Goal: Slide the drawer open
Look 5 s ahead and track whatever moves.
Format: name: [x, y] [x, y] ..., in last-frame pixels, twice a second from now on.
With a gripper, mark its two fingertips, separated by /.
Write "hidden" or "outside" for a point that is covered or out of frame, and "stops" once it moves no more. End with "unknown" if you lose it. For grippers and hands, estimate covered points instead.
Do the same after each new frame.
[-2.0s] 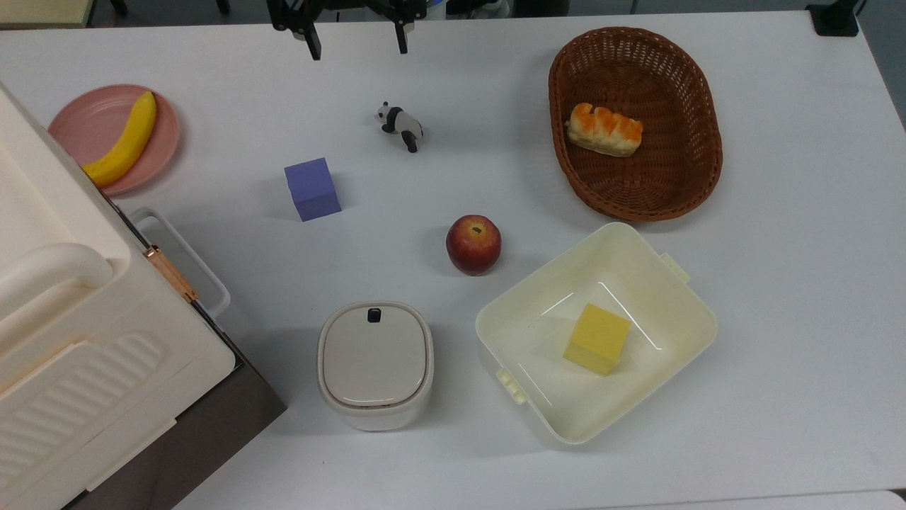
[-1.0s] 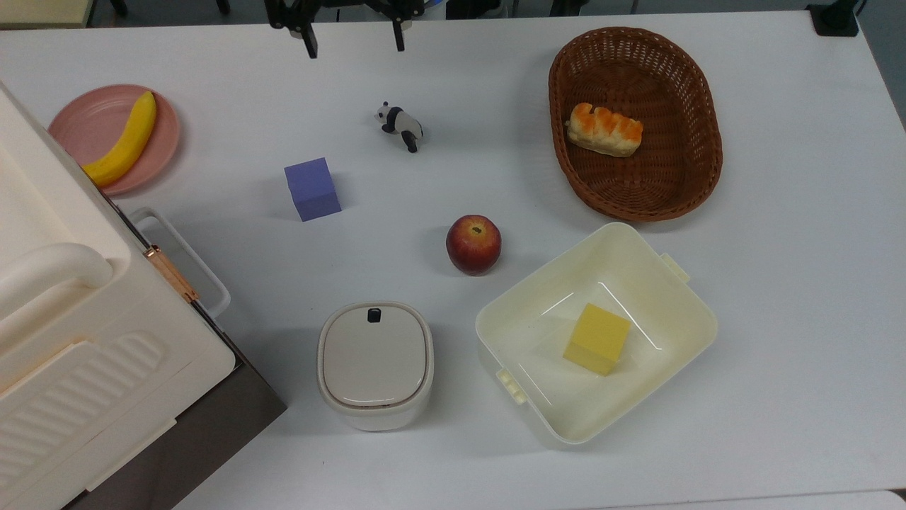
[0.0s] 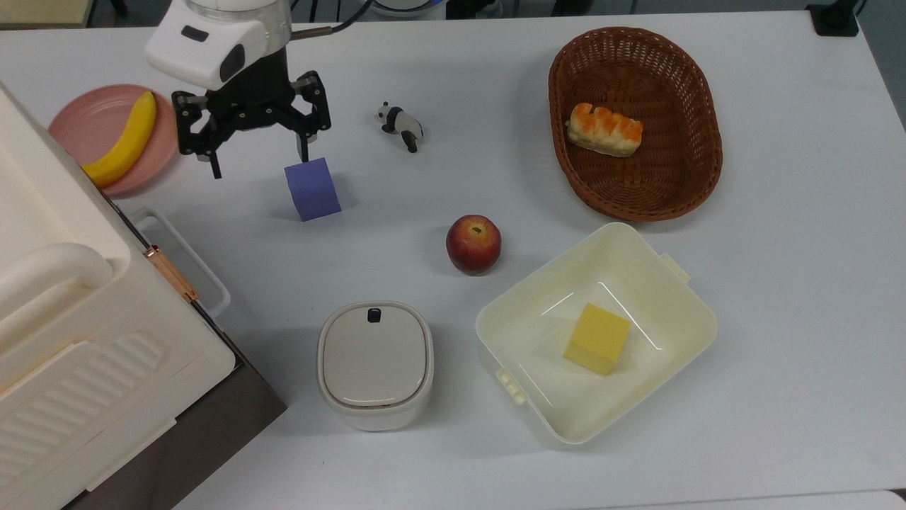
gripper: [222, 173]/[301, 159] [173, 184]/[254, 175] [171, 209]/[251, 199] [170, 223]/[249, 212] [170, 240]/[248, 228] [170, 247]/[248, 235] [173, 251]/[249, 238] [175, 254]/[251, 241] [176, 254]/[252, 241] [181, 265]/[239, 255] [186, 269]/[233, 262]

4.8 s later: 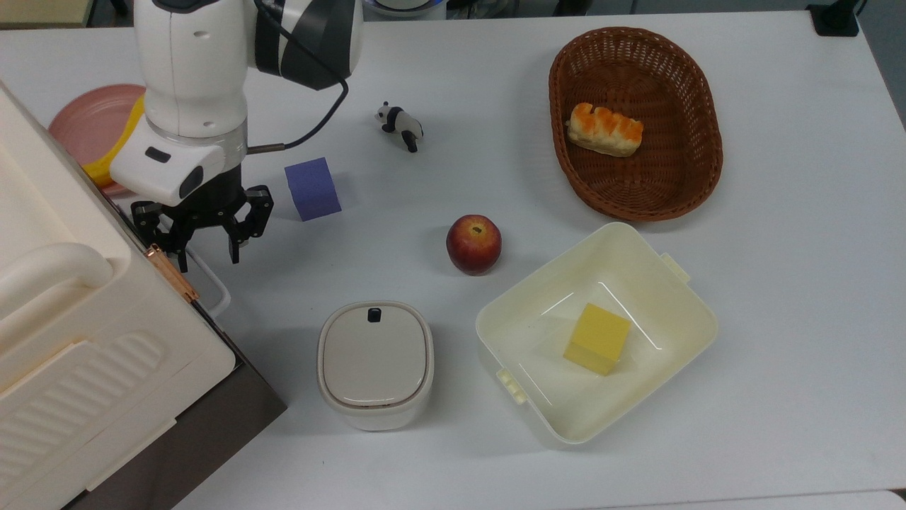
wooden drawer with white handle: [119, 309] [119, 309] [119, 309] [119, 309] [121, 308] [122, 307] [123, 307] [129, 301] [147, 289] [173, 270] [200, 250]
gripper: [185, 268]/[233, 261] [185, 269]/[237, 261] [183, 269]/[235, 261] [189, 269]/[224, 264] [197, 269]/[212, 267] [197, 269]/[212, 266] [197, 269]/[213, 266] [206, 264]/[221, 261] [223, 252]/[238, 249] [247, 237]/[260, 234] [283, 212]/[295, 208]

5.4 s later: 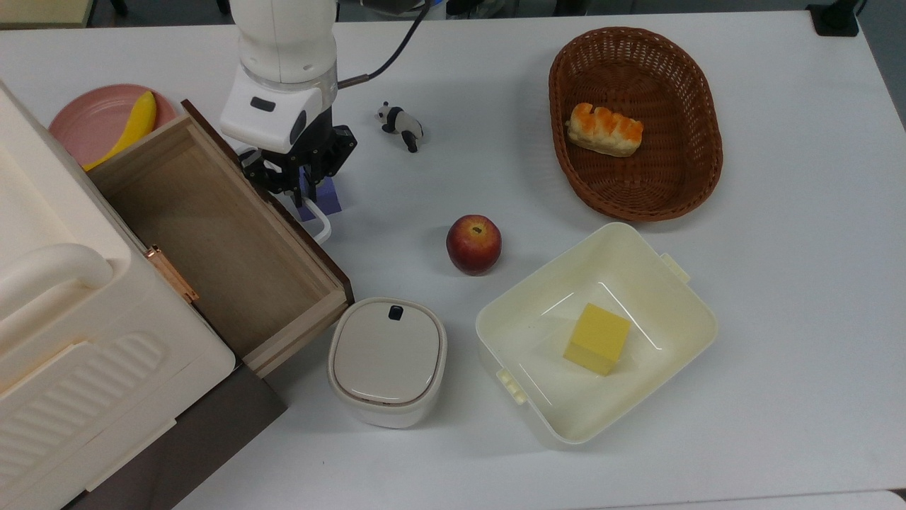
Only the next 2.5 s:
gripper: [299, 204]/[310, 201] [305, 205]/[317, 201] [287, 201]/[345, 181] [306, 194]/[373, 175] [326, 152]/[399, 148] [331, 77]/[409, 81]

